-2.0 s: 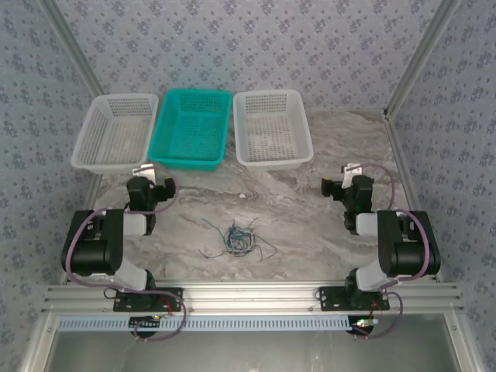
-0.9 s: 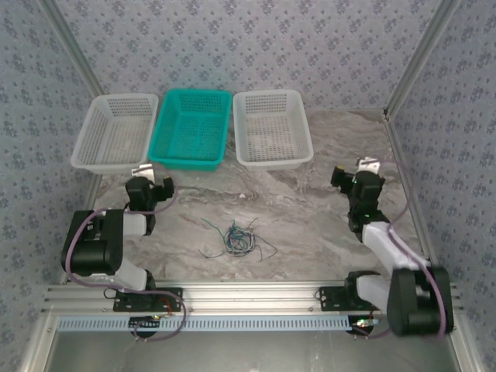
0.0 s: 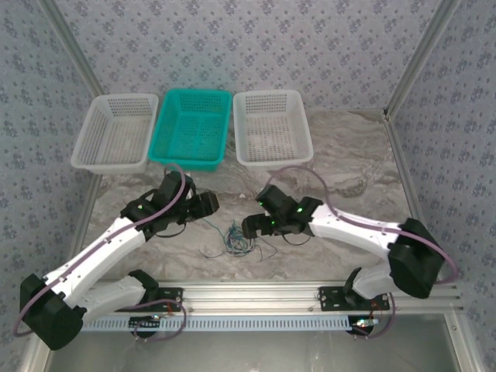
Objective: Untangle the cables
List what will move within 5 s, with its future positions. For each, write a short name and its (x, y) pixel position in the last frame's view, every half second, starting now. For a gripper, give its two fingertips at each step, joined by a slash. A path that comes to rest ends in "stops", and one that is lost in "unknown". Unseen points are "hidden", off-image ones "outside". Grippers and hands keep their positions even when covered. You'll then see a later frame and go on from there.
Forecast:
green cable: (233, 237) (233, 237) (233, 234) (233, 224) (235, 232) (234, 234) (235, 228) (237, 222) (240, 222) (243, 229) (243, 228)
green cable: (239, 240) (239, 240) (240, 236) (246, 223) (247, 230) (244, 233) (250, 228) (259, 221) (262, 221) (262, 226) (263, 227)
white cable: (241, 243) (241, 243) (242, 238) (248, 225) (245, 230) (243, 233) (261, 228) (283, 222) (292, 226) (289, 232) (290, 233)
purple cable: (242, 245) (242, 245) (246, 243) (257, 236) (253, 240) (252, 243) (267, 235) (286, 224) (292, 224) (291, 233) (294, 236)
black cable: (238, 243) (238, 243) (240, 240) (246, 232) (240, 238) (239, 241) (257, 233) (279, 222) (289, 223) (289, 230) (290, 232)
robot's left gripper: (197, 209)/(214, 202) (207, 230)/(217, 224) (212, 228)/(212, 228) (190, 218)/(190, 218) (204, 222)/(204, 222) (204, 217)/(205, 217) (196, 218)/(197, 218) (186, 211)/(186, 211) (188, 209)/(188, 208) (201, 203)/(201, 203) (201, 202)/(201, 202)
robot's right gripper: (248, 230)/(274, 226) (232, 232)/(254, 228) (239, 232)/(243, 231) (272, 222)/(273, 222) (271, 217)/(287, 219) (219, 228)/(239, 221) (237, 227)/(238, 227) (314, 204)/(315, 205) (308, 223)/(318, 227) (256, 199)/(276, 197) (237, 210)/(238, 210)

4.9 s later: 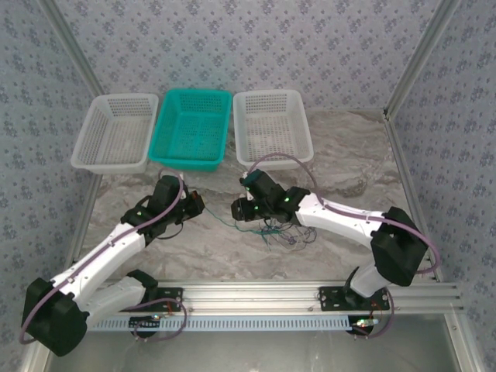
green cable: (243, 229) (244, 219) (248, 203) (245, 205) (248, 204) (268, 161) (281, 107) (279, 135) (276, 145) (264, 158) (263, 157)
green cable: (263, 227) (272, 222) (307, 202) (325, 198) (328, 203) (318, 210) stops
white cable: (290, 233) (291, 229) (302, 211) (316, 211) (320, 218) (312, 225) stops
purple cable: (295, 236) (294, 232) (297, 215) (311, 220) (317, 233) (306, 242) stops
black cable: (291, 232) (291, 228) (299, 211) (314, 216) (320, 227) (309, 233) stops
robot's left gripper: (201, 202)/(201, 202) (186, 203)/(186, 203) (180, 201)/(180, 200) (159, 207)/(160, 207) (192, 184)/(192, 184) (228, 97)/(228, 97) (247, 54)/(248, 54) (248, 108)/(261, 109) (241, 99)/(268, 102) (228, 87)/(258, 89) (233, 144)/(258, 155)
robot's right gripper: (235, 211)/(243, 210) (268, 192)/(268, 192) (332, 184)/(332, 184) (381, 192)/(381, 192) (336, 198)/(339, 201) (333, 196)/(350, 212) (333, 200)/(350, 215) (333, 203)/(350, 218) (333, 203)/(349, 219) (331, 203)/(347, 218) (304, 204)/(323, 214)

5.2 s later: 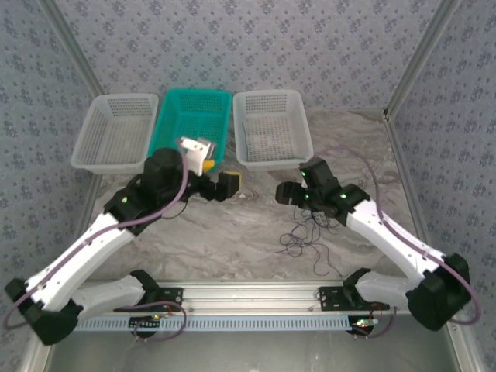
green cable: (319, 210) (319, 210) (319, 210) (319, 210) (319, 210) (319, 210) (315, 209) (295, 206) (261, 207) (248, 217) (247, 217)
white cable: (312, 225) (312, 225) (312, 225) (312, 225) (312, 225) (312, 225) (310, 223) (298, 219) (274, 219) (263, 215) (263, 215)
purple cable: (306, 242) (306, 242) (306, 242) (306, 242) (306, 242) (306, 242) (307, 241) (299, 237) (279, 232) (271, 237) (270, 237)
black cable: (309, 233) (309, 233) (309, 233) (309, 233) (309, 233) (309, 233) (308, 231) (296, 228) (270, 228) (262, 232) (261, 232)
robot's left gripper: (215, 163)/(239, 174) (203, 190)/(227, 199) (203, 193)/(226, 201) (202, 194)/(226, 201) (216, 197)/(237, 204) (238, 203)/(259, 212) (233, 201)/(256, 209) (221, 191)/(248, 195) (214, 190)/(239, 188) (223, 196)/(243, 189) (244, 195)/(248, 193)
robot's right gripper: (281, 193)/(302, 197) (294, 162)/(317, 172) (319, 163)/(322, 165) (310, 140)/(311, 140) (326, 155)/(338, 161) (324, 209)/(336, 218) (322, 216)/(326, 219) (312, 189)/(313, 189) (271, 203)/(271, 203) (257, 216)/(257, 215) (256, 215)/(256, 215)

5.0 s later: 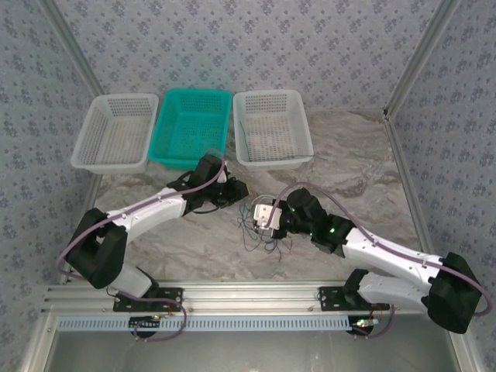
green cable: (247, 217) (235, 205) (223, 198) (215, 206) (215, 212) (214, 211) (195, 215) (211, 193) (243, 163) (263, 141) (270, 133)
white cable: (263, 215) (268, 205) (273, 199) (269, 210) (256, 213) (261, 216) (283, 211) (296, 206) (300, 209) (304, 215) (293, 215)
purple cable: (270, 237) (269, 217) (268, 206) (266, 225) (257, 227) (263, 227) (283, 219) (295, 214) (298, 218) (303, 223) (293, 226)
black cable: (261, 232) (261, 214) (260, 202) (258, 217) (249, 222) (254, 223) (275, 213) (288, 206) (291, 210) (296, 215) (286, 219)
robot's left gripper: (244, 195)/(248, 193) (212, 179)/(213, 179) (175, 182)/(176, 181) (176, 179)/(176, 178) (183, 182)/(184, 181) (173, 185)/(174, 185) (143, 196)/(143, 195) (165, 169)/(165, 168) (214, 99)/(214, 99) (238, 94)/(259, 92) (221, 112)/(244, 118)
robot's right gripper: (256, 215)/(256, 215) (272, 206)/(272, 206) (328, 197)/(329, 197) (318, 203)/(326, 206) (254, 207)/(279, 195) (249, 216)/(266, 204) (291, 209)/(292, 209) (316, 209)/(316, 209) (314, 210)/(314, 210) (320, 214)/(320, 214) (313, 216)/(314, 216)

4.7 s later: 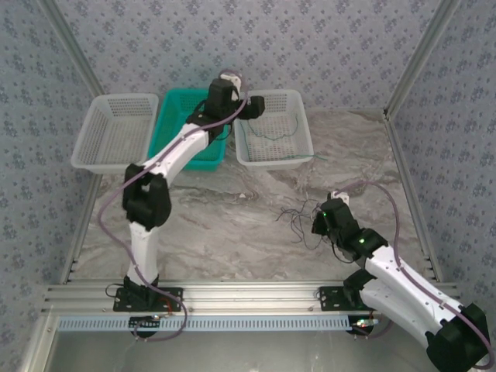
white cable: (306, 217) (284, 213) (266, 212) (257, 212) (257, 207) (255, 205) (252, 207) (250, 207) (239, 209) (224, 217) (226, 216)
purple cable: (305, 226) (285, 226) (269, 226) (261, 227) (278, 224) (288, 223) (287, 225) (287, 225) (293, 224) (292, 229) (289, 231)
black cable: (298, 218) (278, 221) (261, 223) (252, 224) (269, 220) (280, 218) (278, 221) (278, 221) (285, 221) (276, 229) (274, 231)
robot's left gripper: (237, 101)/(259, 100) (225, 141)/(245, 152) (225, 207)/(243, 211) (236, 205)/(245, 202) (224, 188)/(224, 188) (193, 187)/(194, 186) (198, 189)/(198, 189) (196, 189)/(196, 189) (160, 195)/(160, 194) (138, 206)/(138, 205) (167, 201)/(167, 201)
robot's right gripper: (321, 215)/(321, 216) (302, 215)/(303, 215) (272, 208)/(272, 208) (261, 210)/(262, 210) (294, 210)/(296, 210) (320, 212)/(334, 219) (289, 202)/(306, 203) (292, 200)/(298, 200) (333, 204)/(334, 204) (372, 213)/(372, 214) (313, 199)/(337, 208)

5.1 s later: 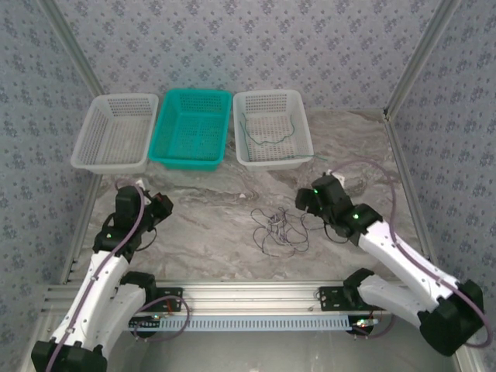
white cable: (227, 215) (227, 216) (232, 216) (240, 212) (218, 209) (198, 175) (193, 148) (199, 125) (200, 121) (193, 144) (193, 145)
purple cable: (288, 232) (289, 232) (303, 230) (341, 225) (346, 224) (331, 223) (325, 222) stops
black cable: (274, 231) (274, 231) (287, 229) (327, 219) (329, 219) (313, 221) (307, 222) stops
robot's left gripper: (168, 201)/(169, 200) (170, 200)/(170, 199) (156, 206)/(156, 206) (143, 209)/(144, 209) (153, 210)/(154, 210) (160, 169)/(161, 169) (160, 77)/(160, 77) outside (169, 88)/(169, 87) (167, 111)/(188, 101) (224, 152)/(244, 157)
robot's right gripper: (303, 196)/(327, 202) (274, 214)/(293, 219) (308, 206)/(308, 206) (370, 206)/(370, 207) (339, 197)/(341, 198) (331, 185)/(349, 198) (330, 190)/(346, 203) (328, 192)/(344, 206) (328, 194)/(345, 208) (329, 194)/(345, 208) (320, 207)/(337, 220)

